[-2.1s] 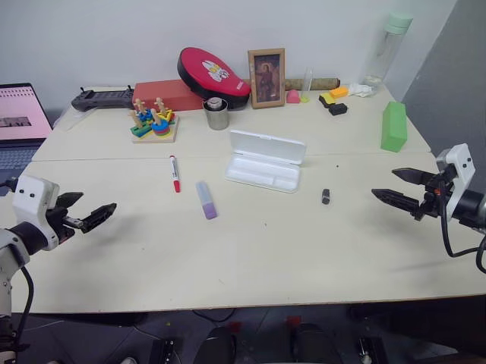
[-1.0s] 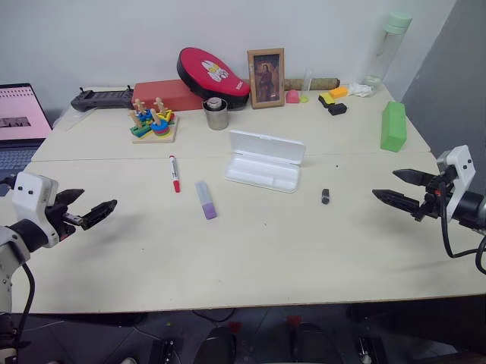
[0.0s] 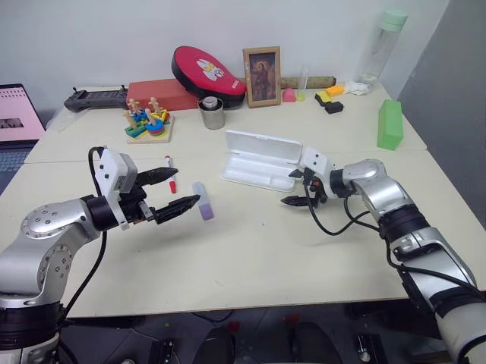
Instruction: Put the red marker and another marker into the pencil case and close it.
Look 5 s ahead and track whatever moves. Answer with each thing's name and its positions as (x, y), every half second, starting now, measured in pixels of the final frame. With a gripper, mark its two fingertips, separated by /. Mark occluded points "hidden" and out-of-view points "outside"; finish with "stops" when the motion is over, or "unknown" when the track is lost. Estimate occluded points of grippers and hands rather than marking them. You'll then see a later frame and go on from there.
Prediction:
white pencil case: (262, 161) (260, 161) (264, 161) (268, 163) (258, 188) (256, 194) (259, 194) stops
left gripper: (178, 170)/(200, 196) (177, 172)/(199, 196) (176, 173)/(198, 197) (176, 173)/(198, 197) (176, 178)/(198, 203) (175, 180)/(197, 205) (161, 171)/(188, 187) (154, 168)/(183, 175) (155, 173)/(184, 174) (157, 172)/(180, 174) (162, 176)/(168, 177)
right gripper: (289, 175)/(280, 200) (280, 182)/(275, 201) (279, 186)/(276, 194) (282, 189)/(280, 194) (285, 207)/(284, 214) (279, 210)/(280, 222) (278, 190)/(280, 217) (281, 160)/(279, 196) (283, 134)/(275, 171) (280, 129)/(272, 166) (284, 128)/(276, 164)

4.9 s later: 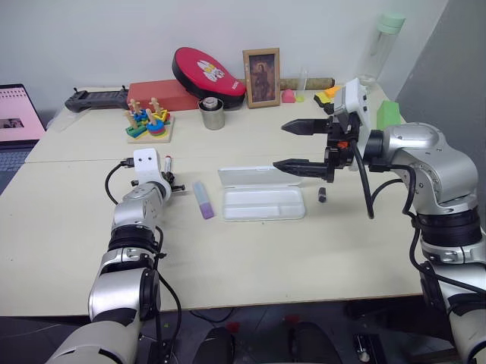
red and white marker: (167, 174) (159, 175) (221, 185) (248, 188) (256, 188) (255, 194) (255, 201) (253, 204) stops
left gripper: (164, 176)/(170, 176) (155, 178)/(162, 180) (217, 183)/(221, 191) (247, 184)/(249, 193) (257, 181)/(259, 193) (257, 181)/(261, 198) (255, 184)/(259, 201) (253, 186)/(257, 201) (253, 186)/(256, 199) (250, 186)/(254, 198) (218, 191)/(234, 211)
right gripper: (281, 127)/(273, 164) (298, 129)/(289, 164) (313, 139)/(303, 175) (324, 142)/(312, 177) (327, 141)/(314, 177) (326, 142)/(313, 177) (324, 144)/(311, 178) stops

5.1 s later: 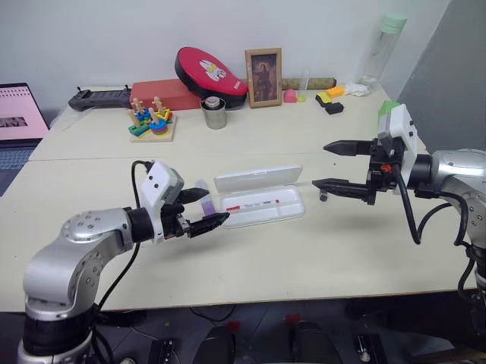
purple highlighter: (205, 199) (207, 198) (205, 198) (200, 197) (191, 187) (170, 136) (195, 116) (225, 170) (250, 213) (253, 212) (255, 212)
left gripper: (210, 192)/(229, 214) (189, 197)/(219, 201) (190, 199)/(217, 200) (191, 199)/(208, 199) (186, 187)/(198, 188) (164, 139)/(180, 141) (185, 116)/(203, 123) (220, 166)/(230, 177) (248, 207)/(252, 221) (251, 205)/(255, 219) (254, 202)/(259, 218)
right gripper: (323, 148)/(312, 182) (319, 149)/(309, 183) (318, 149)/(308, 183) (320, 148)/(310, 182) (323, 147)/(313, 180) (321, 148)/(313, 184) (331, 146)/(321, 182) (341, 149)/(329, 185) (350, 152)/(335, 187) stops

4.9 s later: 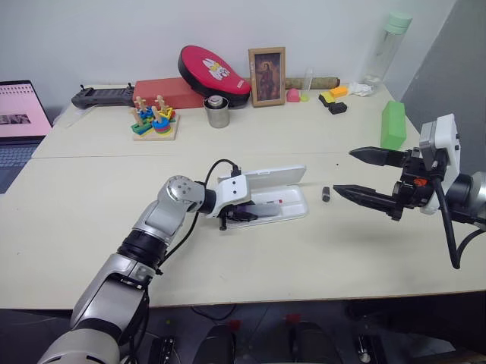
small dark gray eraser: (326, 194) (326, 194) (325, 194) (324, 194) (324, 193) (323, 193) (324, 188) (321, 186) (298, 203) (289, 213) (289, 211)
left gripper: (254, 203)/(258, 217) (256, 194)/(261, 219) (260, 185)/(268, 214) (269, 185)/(280, 213) (277, 179)/(292, 207) (281, 179)/(298, 207) (271, 183)/(286, 211) (254, 188)/(268, 216) (241, 187)/(252, 217) (236, 186)/(246, 218) (238, 186)/(248, 218)
right gripper: (349, 152)/(333, 187) (349, 152)/(332, 185) (347, 154)/(328, 184) (347, 167)/(324, 185) (343, 180)/(320, 191) (337, 187)/(319, 194) (330, 186)/(322, 190) (323, 184)/(320, 190) (300, 200)/(298, 208) (290, 206)/(289, 219) (289, 194)/(290, 224)

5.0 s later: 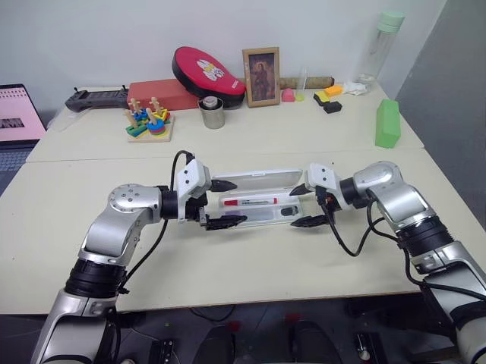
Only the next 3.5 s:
white pencil case: (259, 199) (254, 197) (257, 198) (254, 199) (254, 208) (257, 207) stops
left gripper: (238, 186)/(248, 218) (209, 167)/(226, 196) (193, 164)/(212, 190) (193, 164)/(213, 190) (199, 172)/(215, 200) (200, 174)/(215, 202) (173, 166)/(194, 186) (150, 161)/(176, 174)
right gripper: (289, 194)/(290, 224) (284, 133)/(279, 168) (276, 142)/(273, 149) (273, 159)/(273, 162) (273, 193)/(273, 196) (273, 202)/(273, 205) (317, 170)/(309, 179) (348, 152)/(333, 167)

